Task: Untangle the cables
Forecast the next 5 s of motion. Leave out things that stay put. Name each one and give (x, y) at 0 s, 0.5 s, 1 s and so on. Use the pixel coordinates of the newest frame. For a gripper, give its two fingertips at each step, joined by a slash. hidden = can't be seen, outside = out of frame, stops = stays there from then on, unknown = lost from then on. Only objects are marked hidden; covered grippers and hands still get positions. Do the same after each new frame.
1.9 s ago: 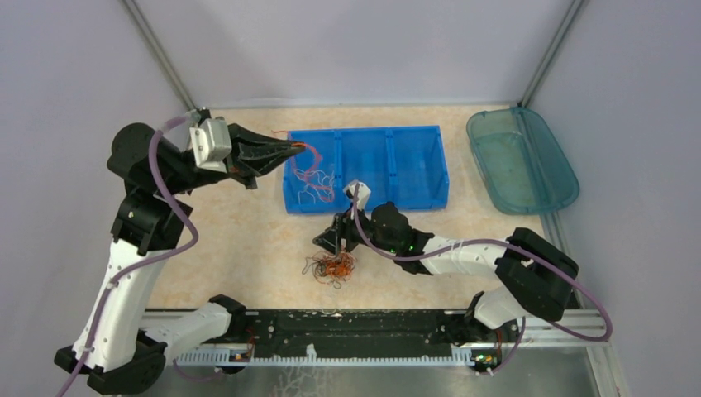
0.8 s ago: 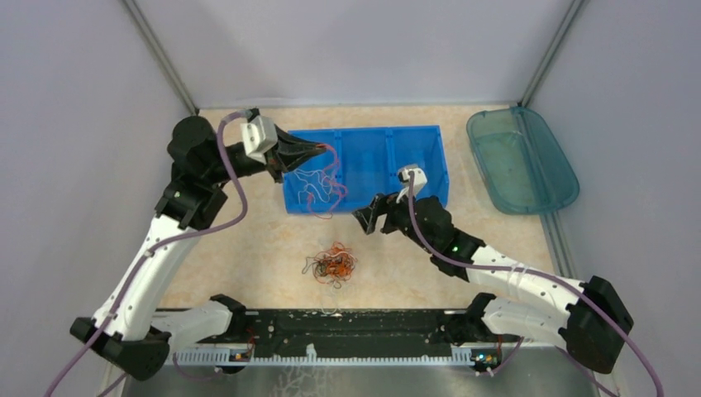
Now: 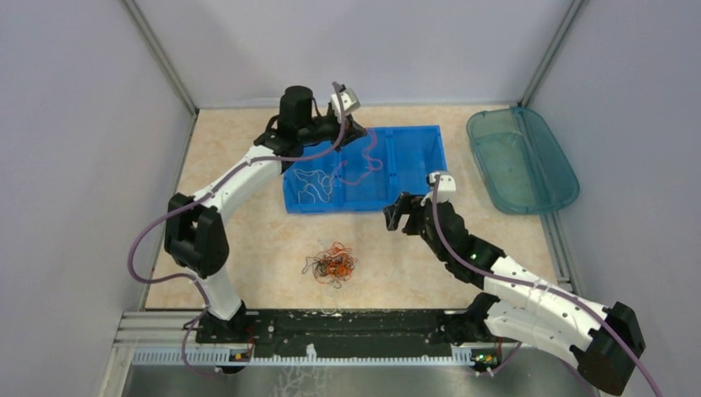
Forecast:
thin orange cable: (363, 160) (363, 170) (363, 177) stops
robot's left gripper: (366, 133)/(366, 133) (362, 130)/(363, 131) (350, 113)/(366, 138) (331, 131)/(346, 158) (304, 149)/(321, 174) (285, 155)/(305, 177) (292, 176)/(306, 204) (294, 203)/(301, 234) (297, 227)/(299, 259) (299, 225)/(301, 258) (301, 220)/(305, 254)
robot's right gripper: (385, 207)/(412, 207) (384, 207)/(410, 206) (380, 209)/(407, 208) (377, 211)/(404, 209) (355, 224)/(378, 219) (329, 245)/(348, 237) (325, 248)/(340, 241) (327, 250)/(340, 245) (331, 250)/(341, 245) (333, 252)/(336, 250) (330, 238)/(330, 238)

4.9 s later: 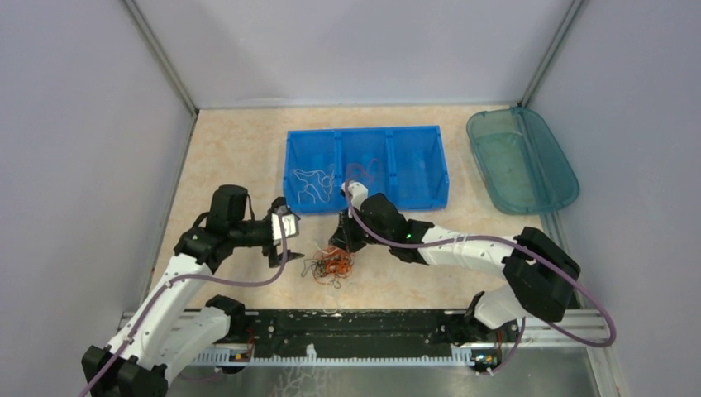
long orange cable with looped end: (335, 263) (335, 262) (335, 263) (334, 262) (334, 262) (334, 262) (334, 261) (333, 256) (332, 252) (331, 251) (325, 252)
robot's left gripper: (300, 221)/(304, 255) (304, 220)/(309, 253) (303, 219)/(308, 252) (304, 217)/(308, 250) (304, 216)/(308, 250) (305, 218)/(309, 252) (305, 218)/(309, 252) (305, 218)/(309, 252) (310, 220)/(313, 250) (319, 220)/(320, 249) (324, 234)/(324, 234)
robot's right gripper: (330, 240)/(330, 240) (334, 228)/(334, 228) (334, 246)/(346, 239) (347, 254)/(353, 251) (348, 248)/(349, 248) (344, 250)/(355, 244) (345, 252)/(345, 251) (343, 238)/(343, 238) (326, 227)/(327, 227) (313, 225)/(314, 225) (309, 225)/(311, 220)

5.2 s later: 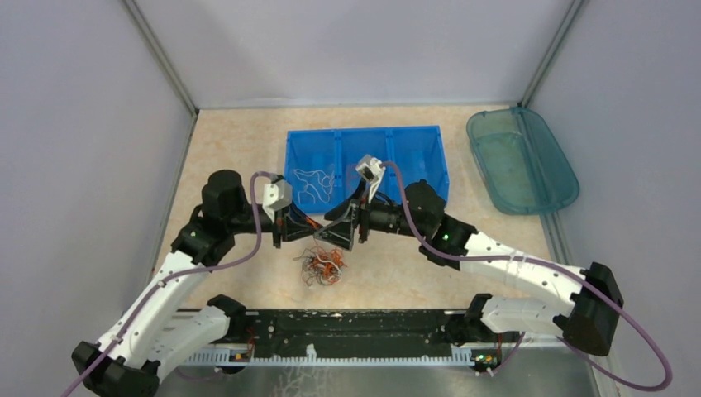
long orange cable with looped end: (321, 253) (318, 246) (315, 238) (313, 230) (310, 221) (298, 204) (296, 198) (292, 193) (258, 172) (227, 151) (244, 153)
robot's left gripper: (324, 230)/(324, 230) (322, 213)/(322, 213) (320, 205)/(320, 205) (320, 200)/(320, 200) (308, 173)/(308, 173) (284, 127)/(284, 127) (283, 122)/(283, 122) (280, 109)/(280, 109) (224, 73)/(224, 73) (109, 13)/(109, 13) (218, 38)/(218, 38)
robot's right gripper: (314, 233)/(323, 216) (323, 243)/(336, 219) (310, 240)/(323, 217) (296, 237)/(307, 218) (314, 257)/(325, 241) (319, 259)/(332, 244) (318, 242)/(332, 221) (298, 250)/(308, 232) (302, 256)/(312, 244) (312, 259)/(326, 247) (308, 232)/(326, 208)

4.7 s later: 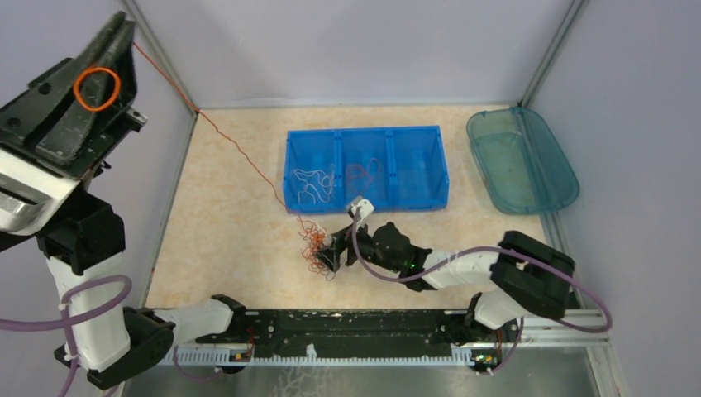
tangled cable bundle: (320, 253) (308, 266) (309, 268) (308, 271) (311, 277) (316, 280) stops
long orange cable with looped end: (221, 145) (265, 160) (258, 156) (242, 141) (208, 123) (192, 128) (238, 152) (252, 115) (248, 127) (278, 130) (334, 102)
robot's left gripper: (127, 13)/(127, 13) (235, 39)/(235, 39) (234, 40)/(234, 40) (214, 14)/(214, 14) outside outside (201, 7)/(201, 7) (210, 18)/(210, 18) (205, 18)/(205, 18) (236, 1)/(236, 1) outside
robot's right gripper: (313, 252)/(331, 236) (303, 234)/(318, 208) (272, 235)/(279, 218) (273, 247)/(277, 241) (293, 257)/(298, 252) (305, 266)/(317, 254) (290, 240)/(304, 214) (273, 231)/(284, 208) (286, 207)/(298, 190) (307, 189)/(321, 172) (347, 174)/(367, 162)

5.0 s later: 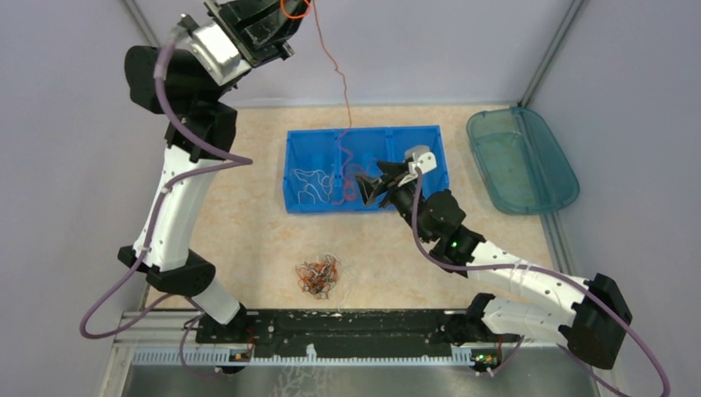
long orange cable with looped end: (338, 100) (359, 118) (364, 141) (361, 161) (363, 168) (363, 172) (364, 176) stops
robot's left gripper: outside (371, 3)/(371, 3) (368, 59)/(368, 59) (355, 104)/(355, 104) (356, 145)/(356, 145) (362, 150)/(362, 150) (359, 157)/(360, 159) (353, 143)/(367, 164) (346, 133)/(361, 159) (316, 153)/(328, 178) (296, 185)/(305, 214)
robot's right gripper: (355, 171)/(377, 161) (374, 172)/(399, 166) (381, 181)/(406, 177) (385, 184)/(410, 182) (394, 179)/(418, 180) (397, 175)/(422, 177) (403, 171)/(427, 174) (404, 171)/(428, 175) (399, 170)/(424, 173) (377, 178)/(401, 177) (323, 256)/(339, 246)

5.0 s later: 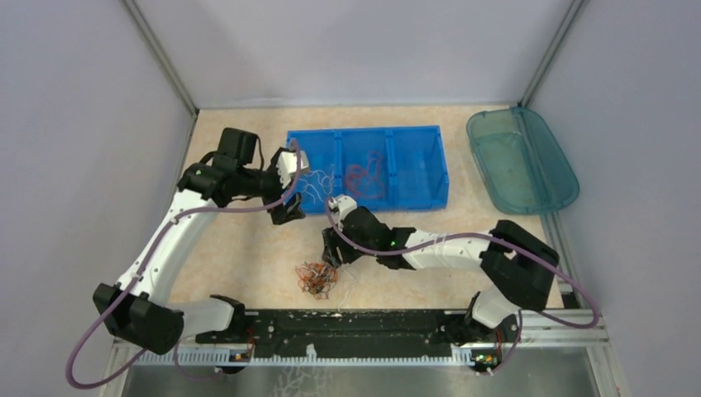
tangled cable bundle: (318, 279) (318, 277) (319, 275) (319, 276) (320, 276) (321, 275) (320, 276) (321, 271) (326, 261) (338, 255) (348, 249)
robot's left gripper: (296, 185)/(305, 215) (294, 205)/(301, 237) (298, 224)/(301, 254) (316, 250)/(314, 264) (316, 255)/(314, 266) (315, 255)/(311, 267) (319, 260)/(317, 268) (318, 259)/(318, 259) (326, 224)/(326, 224) (325, 216)/(325, 216) (325, 214)/(325, 214)
robot's right gripper: (323, 256)/(338, 247) (326, 244)/(329, 243) (321, 237)/(331, 232) (342, 232)/(353, 228) (348, 229)/(358, 226) (349, 229)/(358, 226) (349, 229)/(357, 226) (351, 225)/(359, 223) (335, 223)/(348, 214) (330, 231)/(338, 214) (327, 244)/(332, 224)

